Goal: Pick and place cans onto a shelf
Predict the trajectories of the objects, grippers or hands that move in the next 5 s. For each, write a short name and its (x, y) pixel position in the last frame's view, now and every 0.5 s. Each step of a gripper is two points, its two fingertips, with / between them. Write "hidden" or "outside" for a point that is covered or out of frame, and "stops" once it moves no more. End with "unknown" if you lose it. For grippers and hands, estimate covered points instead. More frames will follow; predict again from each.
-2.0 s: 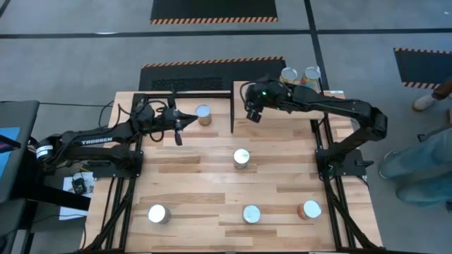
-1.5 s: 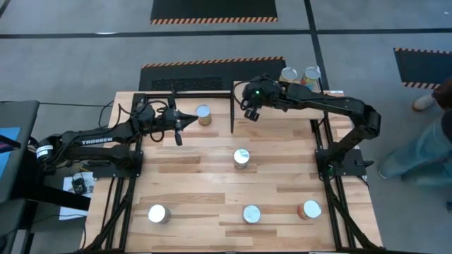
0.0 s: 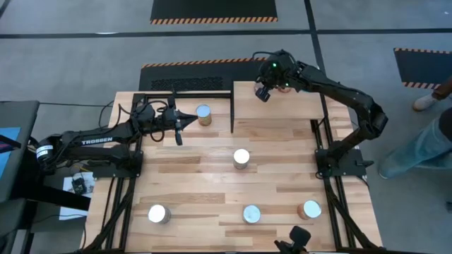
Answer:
yellow can: (203, 115) (203, 115) (203, 115) (203, 115) (203, 115) (204, 115) (204, 114) (209, 109) (223, 99) (238, 89) (246, 83)
robot's left gripper: (198, 117)/(198, 117) (198, 117)/(198, 117) (198, 117)/(198, 117) (198, 118)/(198, 118) (198, 123)/(198, 123) (204, 119)/(205, 123) (206, 113)/(206, 117) (207, 108)/(207, 108) (216, 87)/(216, 87) (238, 82)/(238, 82) (245, 84)/(245, 84)
robot's right gripper: (259, 79)/(260, 79) (261, 80)/(261, 79) (259, 78)/(262, 73) (259, 98)/(260, 98) (251, 135)/(251, 134) (251, 140)/(251, 140) (251, 141)/(251, 140) (254, 145)/(254, 145) (254, 151)/(254, 150) stops

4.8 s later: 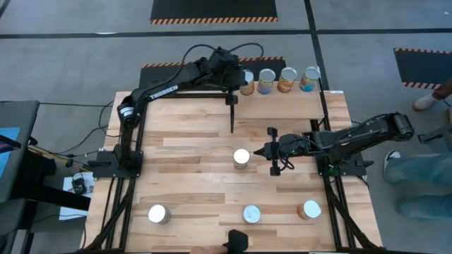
robot's left gripper: (246, 84)/(246, 84) (244, 84)/(244, 84) (244, 85)/(244, 85) (245, 85)/(245, 85) (246, 84)/(246, 84) (246, 83)/(246, 83) (246, 83)/(246, 85) (242, 75)/(242, 78) (229, 95)/(229, 95) (204, 119)/(204, 119) (199, 121)/(199, 121)
robot's right gripper: (254, 154)/(254, 154) (254, 154)/(254, 154) (254, 154)/(254, 154) (254, 154)/(254, 154) (254, 156)/(254, 156) (254, 156)/(254, 156) (254, 156)/(254, 156) (254, 156)/(254, 156) (255, 157)/(255, 156) (251, 155)/(251, 153) (244, 162)/(244, 154)

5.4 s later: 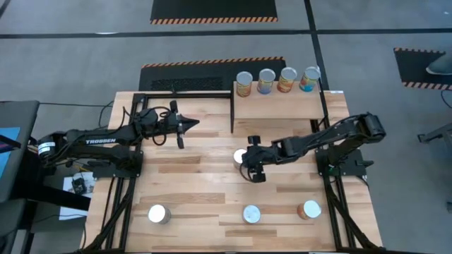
blue and yellow can: (242, 159) (245, 153) (252, 141) (266, 105) (268, 96) stops
robot's left gripper: (199, 121)/(199, 121) (199, 121)/(199, 121) (199, 121)/(199, 121) (199, 121)/(199, 121) (199, 122)/(199, 122) (199, 122)/(199, 122) (199, 122)/(199, 122) (199, 123)/(199, 123) (201, 144)/(201, 144) (174, 176)/(173, 179) (163, 192)/(162, 198)
robot's right gripper: (243, 165)/(242, 156) (242, 161)/(242, 160) (248, 147)/(248, 146) (264, 106)/(265, 106) (265, 98)/(265, 98) (263, 99)/(264, 98) (258, 97)/(261, 91) (259, 107)/(260, 106) (257, 141)/(257, 140) (257, 145)/(257, 145) (258, 145)/(258, 145)

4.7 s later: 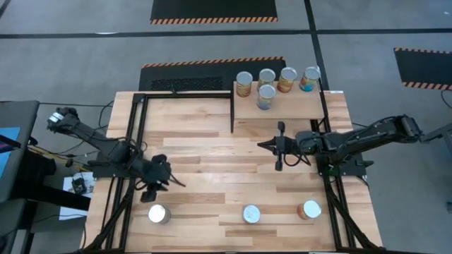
teal can: (160, 214) (160, 215) (160, 215) (173, 198) (195, 169) (218, 155) (230, 154) stops
robot's left gripper: (169, 185)/(168, 190) (162, 194)/(161, 199) (161, 203)/(160, 209) (167, 201)/(166, 201) (196, 162)/(196, 162) (215, 143)/(215, 143) (232, 144)/(232, 144) (227, 138)/(227, 141) (214, 141)/(214, 141) (209, 144)/(209, 144) (209, 144)/(209, 144)
robot's right gripper: (257, 145)/(257, 145) (258, 146)/(258, 145) (258, 146)/(258, 145) (258, 146)/(258, 145) (258, 145)/(258, 145) (258, 145)/(258, 144) (258, 145)/(258, 145) (258, 145)/(258, 145) (267, 155)/(267, 155) (290, 188)/(290, 187) (304, 211)/(309, 205)

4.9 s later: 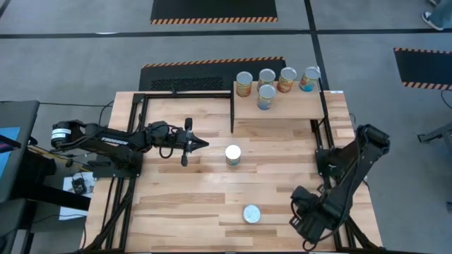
orange can: hidden hidden hidden hidden (283, 159) (286, 103) (286, 98) (286, 96) stops
robot's right gripper: (302, 209)/(307, 203) (303, 210)/(309, 204) (301, 208)/(305, 204) (302, 200)/(302, 199) (288, 158)/(288, 158) (290, 107)/(290, 106) (288, 102)/(288, 101) (287, 98)/(288, 94) (287, 94)/(288, 91) (254, 138)/(254, 137) (235, 157)/(235, 152)

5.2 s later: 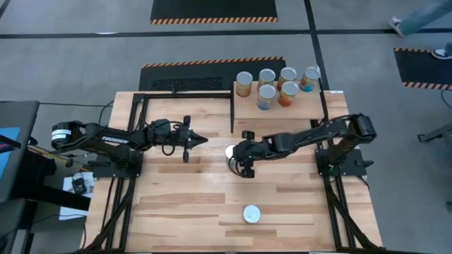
teal can: (233, 155) (237, 153) (240, 152) hidden hidden (311, 97) (311, 94) stops
robot's right gripper: (234, 160)/(234, 153) (234, 161)/(234, 156) (241, 158)/(241, 158) (278, 145)/(278, 145) (309, 114)/(309, 114) (306, 97)/(307, 97) (309, 91)/(309, 91) (307, 90)/(307, 90) (304, 90)/(305, 89) (305, 90)/(309, 88) (296, 90)/(298, 89)

